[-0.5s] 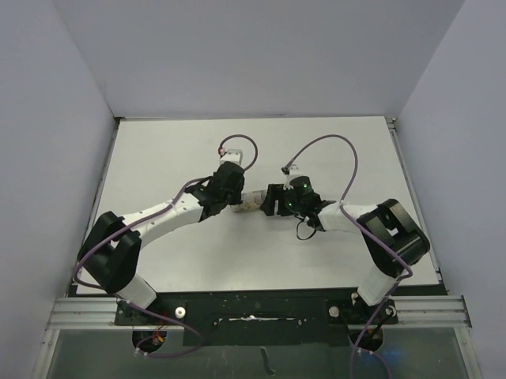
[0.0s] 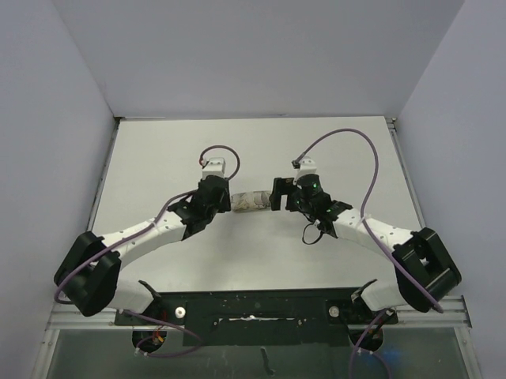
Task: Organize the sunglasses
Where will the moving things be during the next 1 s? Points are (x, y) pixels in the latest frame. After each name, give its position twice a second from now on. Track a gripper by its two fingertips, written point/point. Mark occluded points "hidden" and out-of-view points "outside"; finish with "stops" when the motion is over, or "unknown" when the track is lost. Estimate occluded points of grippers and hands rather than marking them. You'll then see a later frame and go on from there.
robot's left gripper: (221, 197)/(228, 197) (201, 207)/(222, 205) (196, 210)/(218, 207)
robot's right gripper: (270, 198)/(296, 195) (286, 197)/(314, 196) (295, 198)/(324, 198)

